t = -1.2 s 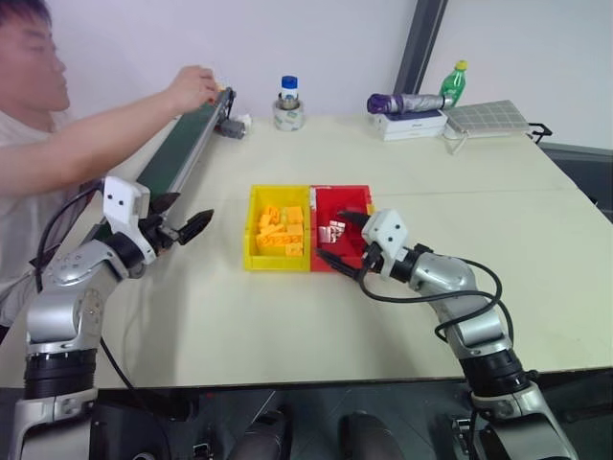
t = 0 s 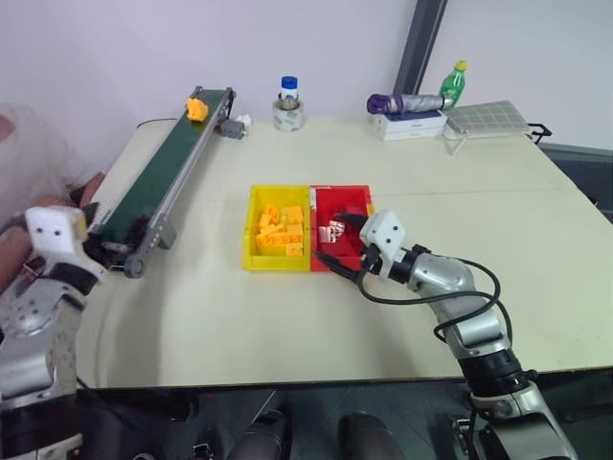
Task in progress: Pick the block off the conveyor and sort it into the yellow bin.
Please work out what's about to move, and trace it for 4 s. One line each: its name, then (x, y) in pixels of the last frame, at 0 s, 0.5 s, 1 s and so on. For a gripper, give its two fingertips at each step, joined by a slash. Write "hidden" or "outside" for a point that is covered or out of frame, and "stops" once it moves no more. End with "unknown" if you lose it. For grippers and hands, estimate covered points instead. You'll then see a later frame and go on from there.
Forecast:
yellow-orange toy block: (196, 109) (193, 119) (185, 131) (176, 143) (167, 157) (154, 173) (156, 187) (207, 197) (258, 207)
left gripper: (99, 202)/(146, 216) (66, 227)/(118, 227) (65, 219)/(117, 221) (69, 213)/(120, 214) (92, 186)/(138, 190) (115, 170)/(154, 176) (136, 185)/(169, 190) (193, 190)/(220, 196) (250, 195)/(271, 203)

